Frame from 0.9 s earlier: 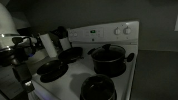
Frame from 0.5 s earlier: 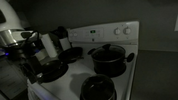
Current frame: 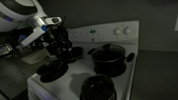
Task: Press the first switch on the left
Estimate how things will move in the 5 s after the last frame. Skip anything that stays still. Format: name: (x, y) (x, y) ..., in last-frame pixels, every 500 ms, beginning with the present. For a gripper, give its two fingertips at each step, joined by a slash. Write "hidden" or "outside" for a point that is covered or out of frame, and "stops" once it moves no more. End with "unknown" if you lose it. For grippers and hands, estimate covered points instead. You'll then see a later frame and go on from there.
gripper: (72, 54)/(61, 58) (73, 43)/(64, 47) (72, 41)/(64, 45) (71, 40)/(63, 43) (69, 36)/(62, 39) (65, 32)/(62, 33) (67, 32)/(67, 32) (69, 33)/(69, 33) (69, 33)/(69, 33) (69, 32)/(69, 33) (69, 31)/(69, 31)

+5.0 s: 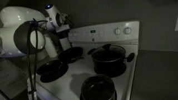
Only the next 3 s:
gripper: (69, 31)/(69, 31) (70, 29)/(70, 29) (70, 29)/(70, 29) (62, 30)/(62, 30) (62, 32)/(62, 32) (62, 31)/(61, 31) (64, 30)/(58, 32)

